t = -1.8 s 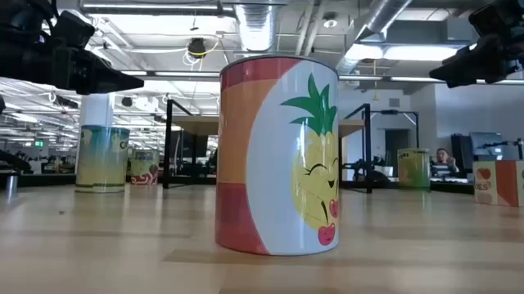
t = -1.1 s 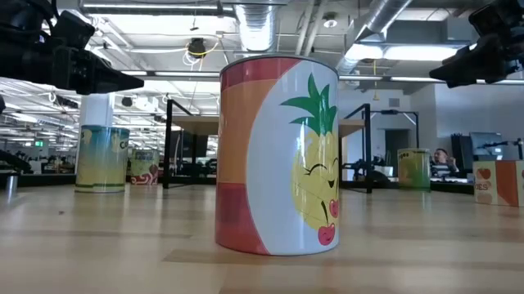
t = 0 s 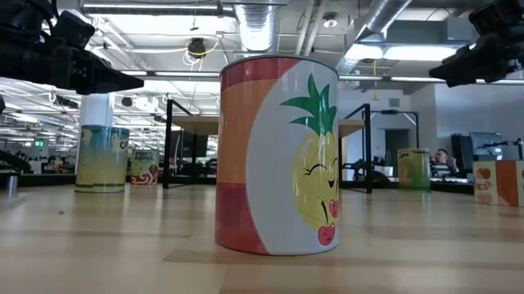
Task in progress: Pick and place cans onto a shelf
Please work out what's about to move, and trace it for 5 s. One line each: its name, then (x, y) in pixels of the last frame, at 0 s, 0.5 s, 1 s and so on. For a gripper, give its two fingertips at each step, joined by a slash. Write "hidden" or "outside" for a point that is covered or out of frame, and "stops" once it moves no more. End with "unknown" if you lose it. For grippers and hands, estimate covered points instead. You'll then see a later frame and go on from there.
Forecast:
robot's right gripper: (434, 71)/(429, 73) (426, 26)/(421, 33) (396, 3)/(396, 5) (351, 13)/(351, 13) (328, 36)/(328, 36) (275, 89)/(274, 91) (267, 155)/(264, 152) (272, 179)/(269, 175) (277, 181)/(276, 180) (276, 149)/(275, 149) (266, 64)/(266, 64)

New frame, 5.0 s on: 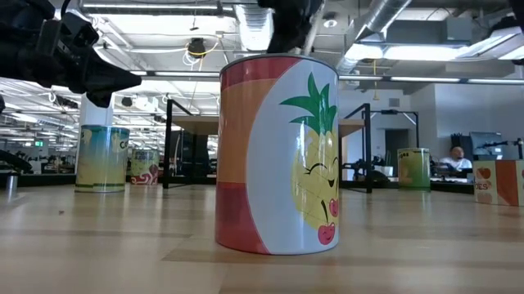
robot's left gripper: (140, 82)/(140, 82) (141, 83)/(141, 83) (141, 82)/(141, 82) (141, 82)/(141, 82) (141, 82)/(141, 82) (141, 82)/(141, 82) (141, 82)/(141, 82) (140, 82)/(140, 82) (127, 68)/(127, 68) (126, 53)/(126, 53) (147, 33)/(147, 33)
robot's right gripper: (266, 64)/(266, 64) (307, 105)/(307, 105) (317, 111)/(317, 111) (316, 110)/(317, 110) (315, 110)/(316, 110) (315, 109)/(315, 110) (314, 109)/(315, 110) (313, 104)/(314, 104) (279, 66)/(279, 66) (293, 55)/(293, 55) (323, 53)/(323, 54)

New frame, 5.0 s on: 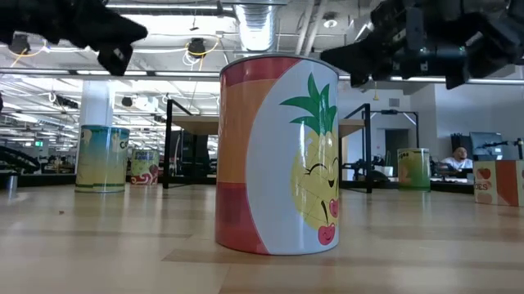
robot's left gripper: (147, 33)/(147, 33) (123, 47)/(123, 47) outside outside outside outside (23, 85)/(23, 84) (245, 69)/(245, 69) (279, 74)/(279, 74) (279, 103)/(279, 103) (281, 100)/(282, 100)
robot's right gripper: (323, 53)/(323, 54) (336, 61)/(336, 62) (336, 71)/(336, 72) (339, 72)/(338, 72) (339, 73)/(338, 73) (339, 73)/(338, 73) (341, 78)/(340, 78) (347, 87)/(347, 87) stops

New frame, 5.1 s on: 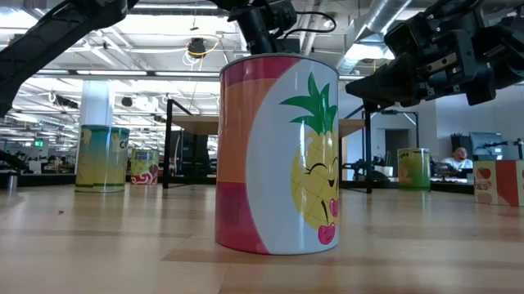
robot's left gripper: (282, 100)/(283, 100) (285, 89)/(285, 89) (271, 108)/(271, 108) (279, 105)/(279, 105) (287, 72)/(287, 72) (300, 51)/(300, 51) (302, 64)/(302, 64) (208, 45)/(208, 45) (148, 90)/(148, 90) (143, 131)/(143, 131) (139, 142)/(138, 144)
robot's right gripper: (349, 87)/(349, 87) (351, 88)/(351, 88) (362, 89)/(361, 90) (359, 90)/(359, 91) (364, 90)/(363, 90) (370, 87)/(369, 87) (371, 92)/(370, 92) (363, 115)/(362, 116) (343, 93)/(343, 93) (365, 93)/(364, 93) (363, 91)/(362, 91)

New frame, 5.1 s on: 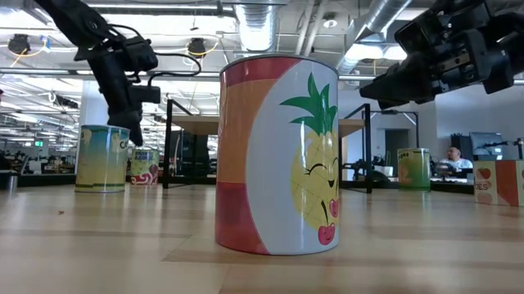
green and pink fruit carton: (144, 167) (142, 167) (153, 107) (203, 72) hidden hidden hidden hidden hidden hidden hidden
robot's left gripper: (141, 142)/(141, 145) (140, 155)/(140, 157) (151, 100)/(151, 100) (200, 49)/(200, 49) (249, 79)/(249, 79) (246, 88)/(246, 88) (250, 87)/(250, 87) (249, 92)/(249, 92) (253, 90)/(253, 90) (254, 83)/(254, 84) (245, 68)/(245, 68)
robot's right gripper: (363, 91)/(362, 91) (363, 91)/(362, 91) (362, 91)/(362, 91) (362, 91)/(362, 91) (363, 91)/(362, 91) (362, 91)/(362, 91) (362, 89)/(361, 90) (362, 89)/(361, 89) (362, 89)/(361, 89) (363, 84)/(362, 85) (361, 76)/(361, 77)

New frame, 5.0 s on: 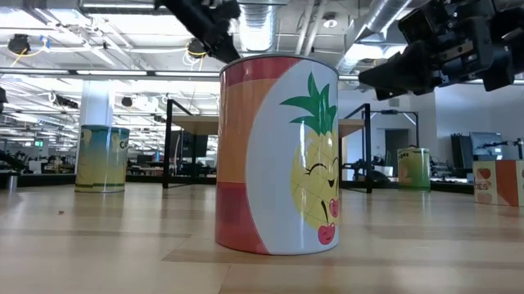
blue and yellow can: (102, 159) (102, 159) (102, 159) (102, 159) (104, 159) (130, 128) (210, 51) (223, 87) (224, 100) stops
robot's left gripper: (245, 68)/(245, 68) (218, 35)/(218, 35) (141, 87)/(141, 86) (116, 113)/(116, 115) (115, 136)/(115, 140) (134, 96)/(134, 96) (204, 13)/(204, 13) (221, 64)/(221, 64) (226, 83)/(226, 83) stops
robot's right gripper: (361, 76)/(361, 77) (333, 63)/(333, 63) (321, 76)/(320, 77) (319, 68)/(318, 69) stops

